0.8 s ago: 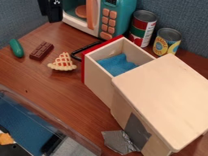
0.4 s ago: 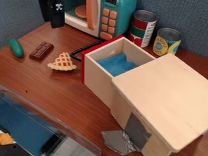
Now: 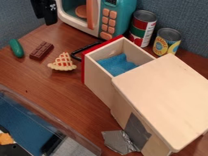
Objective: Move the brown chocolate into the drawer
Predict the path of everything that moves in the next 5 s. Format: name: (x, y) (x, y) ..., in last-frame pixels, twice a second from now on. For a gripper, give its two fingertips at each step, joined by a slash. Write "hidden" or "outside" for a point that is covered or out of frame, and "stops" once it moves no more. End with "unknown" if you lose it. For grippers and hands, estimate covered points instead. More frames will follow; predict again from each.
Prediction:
brown chocolate bar: (42, 51) (43, 51) (45, 51) (45, 51) (45, 51) (44, 51) (41, 48) (46, 43) (67, 51) (87, 58) (107, 65)
black robot gripper: (52, 24)/(40, 17) (49, 35)/(37, 27) (47, 45)/(34, 37) (48, 47)/(34, 39) (50, 46)/(35, 40) (49, 51)/(35, 45) (46, 49)/(34, 45) (51, 45)/(40, 40) (72, 52)/(61, 47) (93, 59)/(83, 54) (113, 66)/(105, 62)

